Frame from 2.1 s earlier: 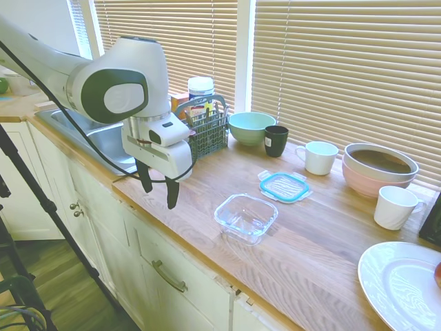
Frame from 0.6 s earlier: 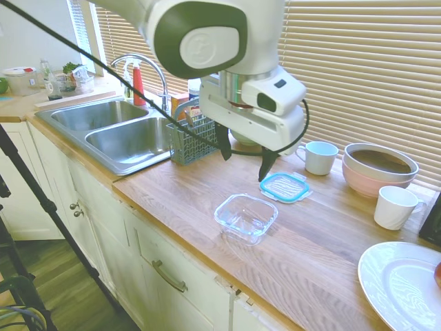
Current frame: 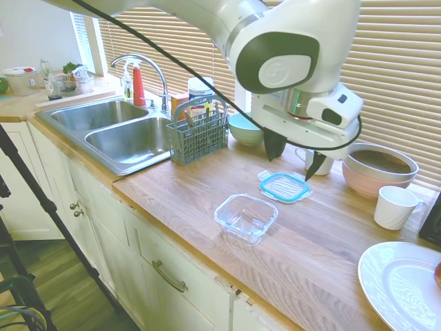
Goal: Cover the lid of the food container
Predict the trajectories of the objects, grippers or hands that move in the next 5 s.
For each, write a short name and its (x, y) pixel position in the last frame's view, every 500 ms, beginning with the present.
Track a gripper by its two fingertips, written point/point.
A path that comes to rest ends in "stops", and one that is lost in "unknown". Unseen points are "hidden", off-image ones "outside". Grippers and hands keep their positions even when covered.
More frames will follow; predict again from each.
clear lid with blue rim: (284, 187) (284, 187) (284, 187) (284, 187) (284, 187) (284, 187) (283, 187) (280, 185) (277, 184) (274, 183) (274, 181)
gripper: (307, 175)/(276, 158) (325, 184)/(296, 166) (324, 194)/(298, 175) (320, 194)/(297, 175) (316, 200)/(295, 180) (310, 197)/(291, 177) (310, 196)/(290, 176) (305, 194)/(289, 177) (301, 193)/(290, 182) (296, 190)/(294, 188) (296, 186)/(296, 186)

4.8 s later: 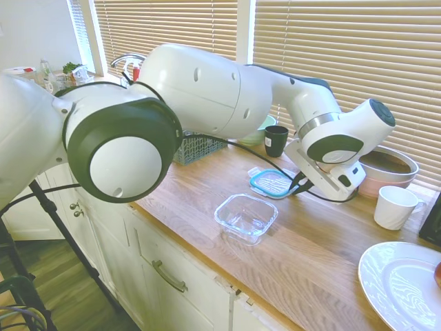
clear lid with blue rim: (274, 183) (275, 178) (296, 173) (306, 182) (287, 201) (272, 205) (267, 201) (257, 195) (260, 195) (276, 200) (278, 201)
gripper: (295, 188)/(294, 188) (298, 175)/(298, 175) (306, 155)/(306, 155) (320, 156)/(320, 156) (294, 175)/(294, 175) (278, 175)/(278, 175) (271, 169)/(271, 169) (255, 160)/(255, 160) (261, 162)/(261, 162) (280, 163)/(280, 163) (286, 169)/(286, 169)

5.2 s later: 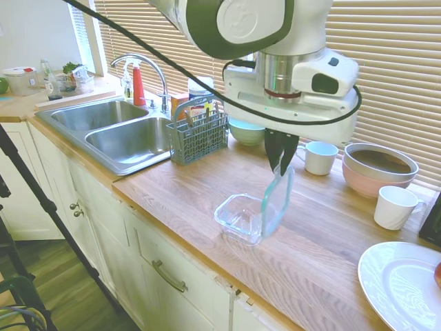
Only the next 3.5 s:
clear lid with blue rim: (277, 202) (266, 197) (261, 203) (257, 209) (254, 213) (258, 213) (268, 214) (269, 214)
clear glass food container: (246, 219) (246, 219) (248, 220) (251, 221) (253, 221) (257, 221) (267, 223) (267, 223)
gripper: (284, 169)/(284, 169) (267, 163)/(267, 163) (245, 172)/(245, 172) (229, 178)/(229, 178) (228, 195)/(228, 195) (233, 192)/(233, 192) (243, 196)/(243, 196) (241, 196)/(240, 196)

